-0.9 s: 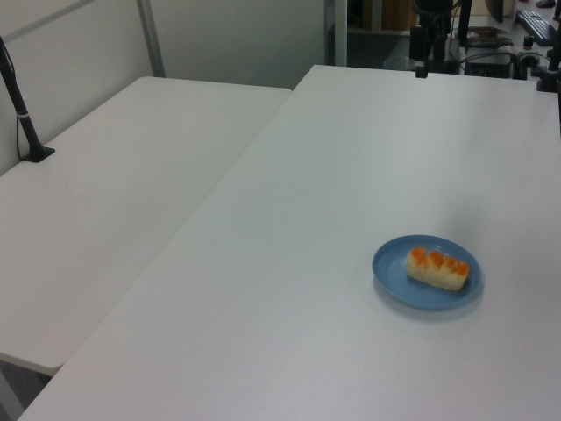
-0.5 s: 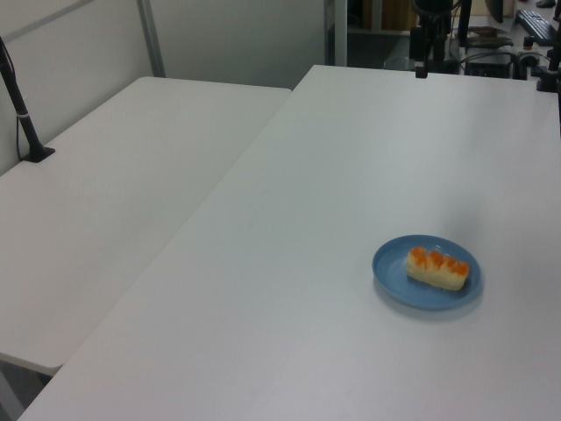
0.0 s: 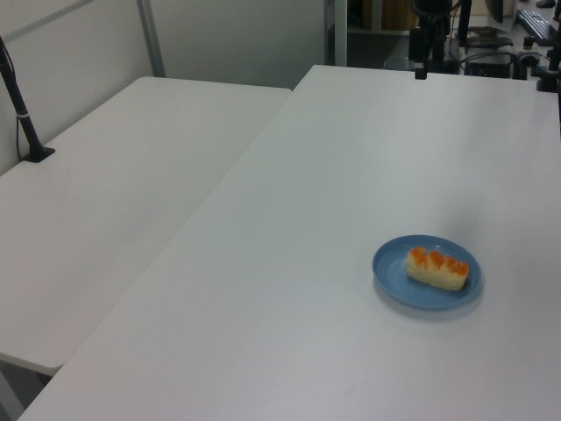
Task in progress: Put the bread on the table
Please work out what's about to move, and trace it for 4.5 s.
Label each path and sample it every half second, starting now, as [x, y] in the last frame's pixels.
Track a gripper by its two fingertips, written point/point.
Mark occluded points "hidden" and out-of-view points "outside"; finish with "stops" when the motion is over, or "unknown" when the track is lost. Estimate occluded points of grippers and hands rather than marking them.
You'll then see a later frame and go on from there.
bread loaf with orange top: [437, 268] [437, 268] [437, 268] [437, 268] [421, 258] [359, 213] [316, 242] [311, 256] stops
gripper: [436, 62]/[420, 79] [417, 109]/[404, 127] [428, 206]/[418, 234] [443, 247]/[433, 279] [429, 258]/[423, 272] [363, 205]/[358, 211] [315, 235]/[309, 242] [316, 239]/[299, 261] [349, 145]/[328, 167] [416, 80]/[405, 99]

